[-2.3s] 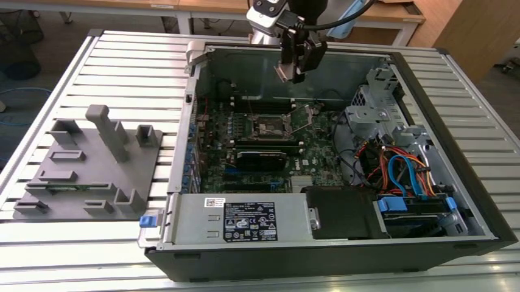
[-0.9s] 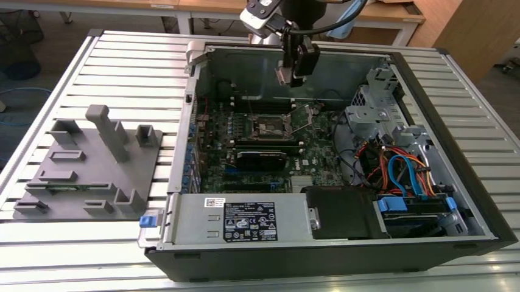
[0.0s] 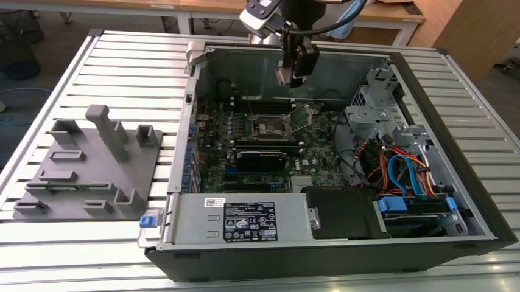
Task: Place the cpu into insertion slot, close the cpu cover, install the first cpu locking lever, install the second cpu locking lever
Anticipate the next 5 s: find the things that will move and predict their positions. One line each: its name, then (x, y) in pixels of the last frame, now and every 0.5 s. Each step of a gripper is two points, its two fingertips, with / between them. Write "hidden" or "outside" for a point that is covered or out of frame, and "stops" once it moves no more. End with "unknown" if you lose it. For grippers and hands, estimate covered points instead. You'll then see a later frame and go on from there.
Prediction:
silver CPU chip: (289, 76) (289, 77) (288, 78) (288, 79) (288, 79) (287, 80) (287, 82) (286, 83) (285, 85) stops
gripper: (294, 93)/(287, 77) (293, 93)/(287, 78) (293, 94)/(287, 79) (293, 95)/(286, 80) (292, 96)/(286, 80) (292, 96)/(286, 80) (292, 96)/(286, 81) (291, 99)/(286, 83) (289, 101)/(285, 86) (287, 104)/(283, 88) (286, 107)/(282, 91)

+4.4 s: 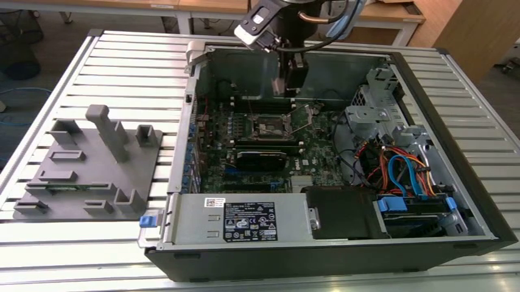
silver CPU chip: (284, 86) (284, 88) (283, 90) (282, 92) (282, 93) (282, 94) (281, 95) (281, 96) (280, 97) (279, 100) (279, 102)
gripper: (288, 103)/(284, 88) (286, 106)/(282, 91) (284, 109)/(281, 93) (284, 109)/(281, 94) (284, 110)/(281, 94) (284, 110)/(281, 95) (284, 111)/(281, 95) (283, 112)/(281, 96) (282, 114)/(280, 98) stops

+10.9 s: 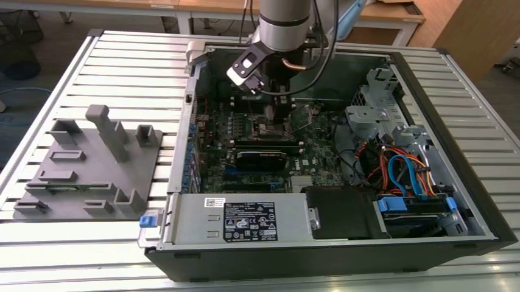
silver CPU chip: (276, 114) (275, 117) (274, 119) (274, 121) (273, 122) (272, 123) stops
gripper: (278, 129)/(275, 114) (277, 131)/(274, 116) (276, 134)/(273, 119) (275, 135)/(273, 120) (274, 137)/(272, 122) (273, 138)/(271, 123) stops

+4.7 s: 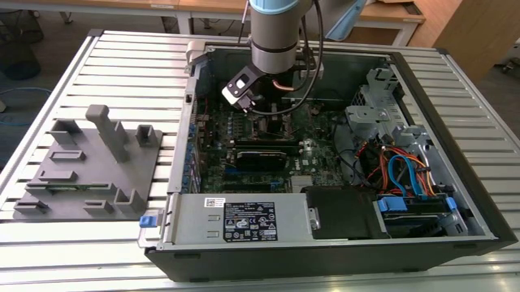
gripper: (272, 141)/(270, 126) (272, 141)/(270, 126) (272, 142)/(270, 125) (272, 142)/(270, 125) (272, 141)/(270, 123) (272, 139)/(270, 122) (272, 137)/(271, 120) (273, 136)/(271, 120) (272, 133)/(271, 124) (272, 130)/(272, 128) (272, 129)/(272, 129)

